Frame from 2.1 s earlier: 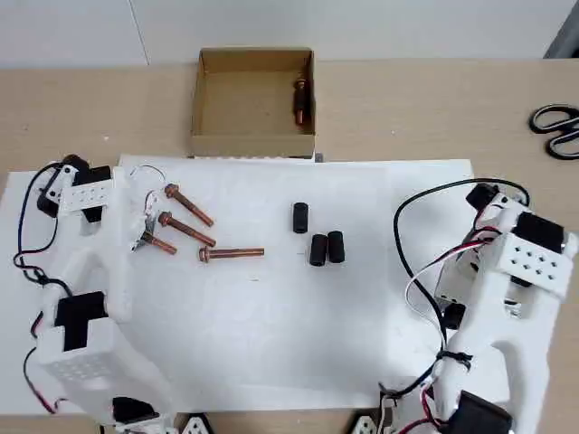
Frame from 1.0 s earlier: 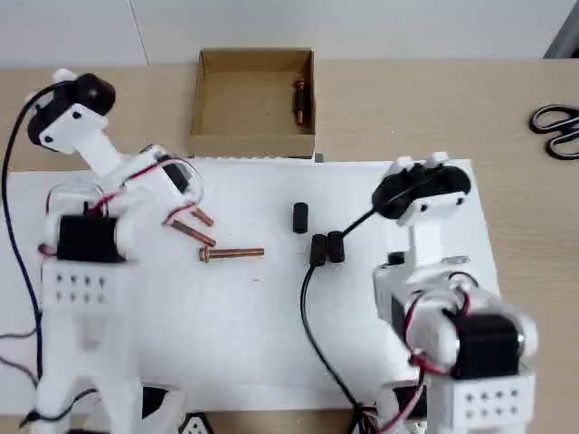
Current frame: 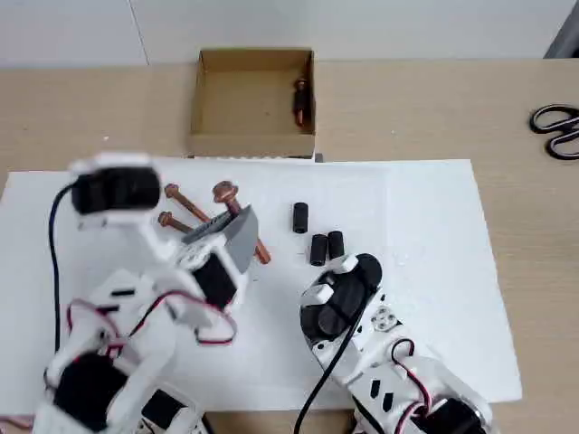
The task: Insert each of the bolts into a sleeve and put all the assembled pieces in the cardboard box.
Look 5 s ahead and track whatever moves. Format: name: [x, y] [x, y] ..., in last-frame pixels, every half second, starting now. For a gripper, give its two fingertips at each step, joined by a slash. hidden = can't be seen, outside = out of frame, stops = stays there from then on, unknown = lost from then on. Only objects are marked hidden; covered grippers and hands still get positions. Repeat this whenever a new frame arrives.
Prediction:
copper bolt: [242, 222] [226, 255] [256, 266] [261, 268] [269, 262] [271, 279] [282, 284] [284, 284] [286, 287] [293, 281] [314, 235]
black sleeve: hidden hidden [293, 306] [290, 302] [290, 298] hidden [289, 288] [289, 287] [289, 290] [289, 293] hidden
left gripper: [234, 211]/[251, 205] [210, 245]/[233, 240] [244, 254]/[267, 251] [250, 256]/[271, 253] [259, 251]/[279, 249] [263, 269]/[286, 267] [271, 275]/[296, 287] [272, 276]/[299, 298] [263, 268]/[285, 282] [247, 258]/[263, 263] [208, 253]/[221, 259]
right gripper: [307, 308]/[326, 295] [299, 311]/[318, 296] [287, 314]/[305, 297] [283, 309]/[302, 292] [280, 304]/[300, 287] [277, 293]/[294, 277] [277, 290]/[295, 273] [278, 290]/[295, 273] [277, 292]/[295, 274] [281, 285]/[300, 267] [302, 242]/[322, 228]

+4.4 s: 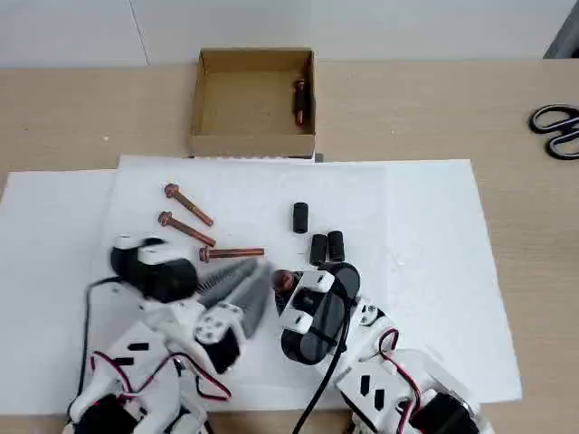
copper bolt: [289, 290] [310, 244] [331, 198] hidden [269, 80] hidden hidden hidden hidden hidden hidden
left gripper: [254, 259]/[271, 264] [216, 254]/[229, 259] [177, 249]/[187, 255] [169, 248]/[178, 254] stops
right gripper: [277, 294]/[296, 275] [298, 251]/[318, 235] [319, 208]/[339, 196] [292, 132]/[311, 123] [265, 95]/[283, 87] [263, 96]/[282, 89] [267, 111]/[287, 105] [267, 143]/[288, 137] [267, 175]/[289, 170] [273, 199]/[295, 194] [281, 211]/[305, 206]

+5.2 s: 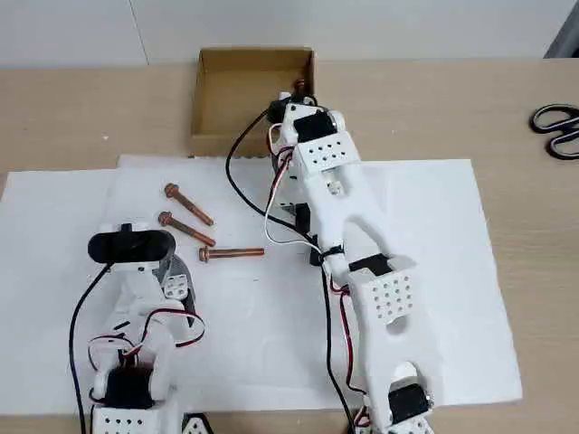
black sleeve: [300, 218] [300, 218] [299, 218] hidden hidden hidden hidden [432, 287] stops
left gripper: [166, 248]/[175, 253] [166, 248]/[175, 253] [166, 248]/[175, 253] [160, 248]/[169, 253] [142, 234]/[150, 235] [133, 202]/[145, 202] [144, 190]/[160, 185] [163, 190]/[181, 179] [172, 196]/[189, 182] [175, 204]/[190, 190] [178, 205]/[188, 196]
right gripper: [289, 212]/[313, 208] [287, 216]/[310, 213] [289, 217]/[307, 214] [288, 182]/[305, 182] [331, 193]/[349, 195] [374, 248]/[392, 252] [395, 274]/[415, 281] [412, 281]/[433, 291] [417, 284]/[440, 295] stops

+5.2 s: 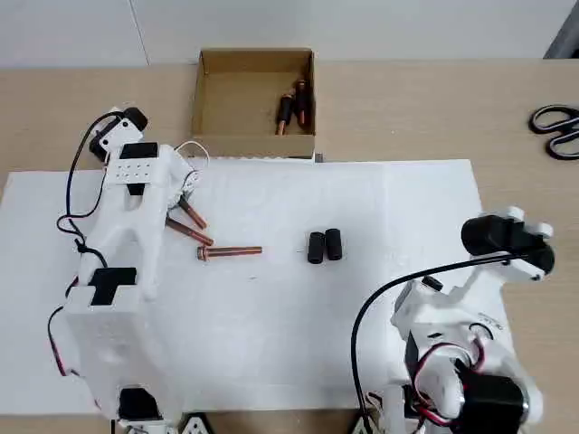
copper bolt: [185, 205] [179, 161] [157, 78] [64, 121] [58, 193] [129, 222] [209, 238] [236, 245] [250, 250] [265, 255] [271, 265]
black sleeve: [432, 287] [432, 287] [444, 275] [431, 265] [395, 266] [354, 276] [311, 299] [298, 302] [293, 299] [289, 296] [286, 295]
left gripper: [178, 204]/[186, 197] [172, 159]/[181, 152] [151, 69]/[165, 63] [53, 106]/[71, 97] [40, 180]/[59, 168] [109, 212]/[128, 200] [193, 224]/[214, 216] [221, 230]/[243, 224] [236, 234]/[257, 229] [251, 238]/[272, 235] [258, 251]/[281, 256]
right gripper: [417, 284]/[440, 295] [417, 284]/[440, 295] [428, 267]/[455, 274] [415, 257]/[443, 261] [380, 261]/[406, 259] [339, 274]/[364, 267] [297, 301]/[320, 289] [284, 304]/[308, 290] [279, 301]/[303, 286] [274, 297]/[299, 282] [273, 298]/[297, 281]

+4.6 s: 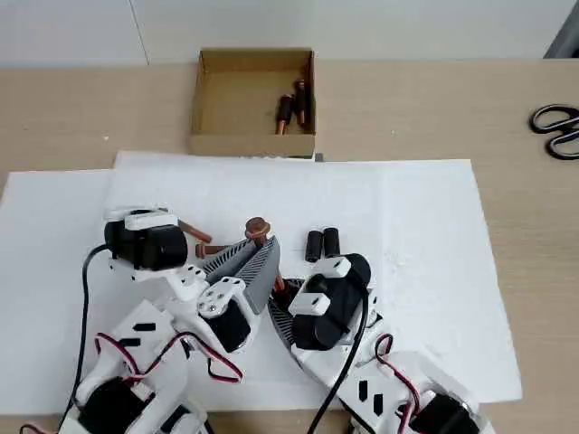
copper bolt: [268, 256] [272, 268] [276, 280] [280, 290] [285, 293] [305, 276] [333, 259] [338, 245] hidden hidden hidden
black sleeve: [288, 296] [286, 295] [284, 294] [283, 294] [288, 296] [307, 280] [334, 264] [338, 250] hidden hidden hidden
left gripper: [254, 239]/[275, 236] [259, 254]/[283, 261] [264, 268]/[291, 286] [262, 277]/[295, 302] [235, 261]/[282, 278] [167, 242]/[182, 245] [143, 245]/[152, 248] [146, 249]/[155, 253] stops
right gripper: [273, 297]/[298, 281] [273, 298]/[296, 282] [273, 299]/[295, 282] [272, 300]/[294, 282] [273, 300]/[295, 282] [293, 282]/[317, 269] [320, 264]/[345, 257] [324, 249]/[349, 243] [297, 172]/[319, 165] [279, 105]/[299, 98] [271, 78]/[289, 73]

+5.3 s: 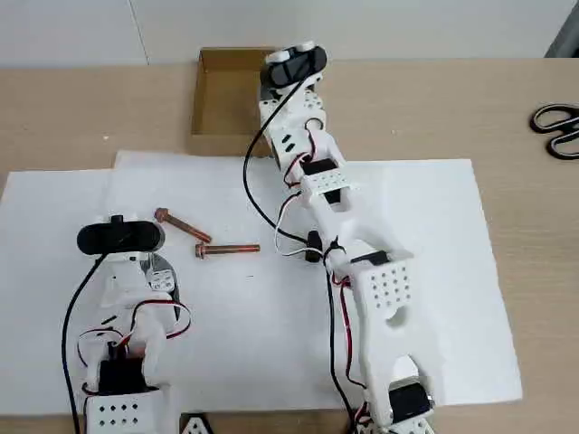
copper bolt: hidden hidden [229, 101] [207, 104] stops
black sleeve: hidden hidden [229, 100] [207, 103] stops
right gripper: [262, 87]/[280, 81] [259, 89]/[283, 81] [261, 72]/[289, 65] [285, 112]/[311, 105] [308, 161]/[333, 155] [318, 182]/[343, 177] [309, 213]/[332, 210] [308, 229]/[330, 227] [311, 235]/[333, 234] [315, 241]/[336, 241] [314, 241]/[335, 241]

